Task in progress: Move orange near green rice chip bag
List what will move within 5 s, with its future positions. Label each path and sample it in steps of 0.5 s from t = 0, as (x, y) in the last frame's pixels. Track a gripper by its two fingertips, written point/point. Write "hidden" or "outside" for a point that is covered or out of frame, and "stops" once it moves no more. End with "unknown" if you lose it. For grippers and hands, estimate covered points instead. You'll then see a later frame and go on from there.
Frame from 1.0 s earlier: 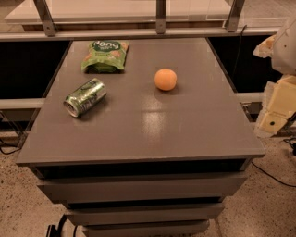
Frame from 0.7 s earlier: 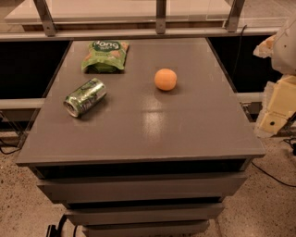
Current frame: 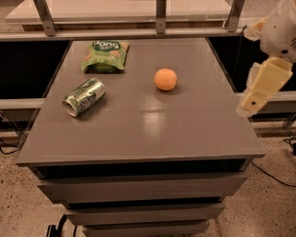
orange: (166, 80) (166, 80) (166, 80) (166, 80) (166, 80) (166, 80) (166, 80) (166, 80) (166, 80) (165, 70) (157, 53)
robot gripper: (241, 112)/(246, 35) (218, 91)/(231, 19) (195, 78)/(214, 17) (177, 81)/(198, 28) (166, 90)/(184, 43) (162, 97)/(177, 51) (160, 100)/(174, 56) (158, 93)/(166, 66) (158, 87)/(162, 70) (157, 77)/(161, 60) (149, 61)/(154, 43)

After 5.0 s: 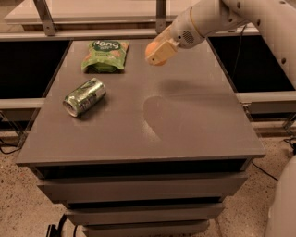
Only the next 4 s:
orange: (157, 53) (148, 46) (142, 46) (138, 51) (135, 54) (132, 57) (130, 60) (130, 62) (131, 63)
robot gripper: (149, 61)/(154, 43) (139, 53)/(145, 36) (132, 51)/(139, 36) (128, 56)/(135, 42) (125, 59)/(133, 45) (122, 62)/(130, 48) (120, 65)/(128, 50) (120, 66)/(128, 52) (121, 68)/(129, 53)

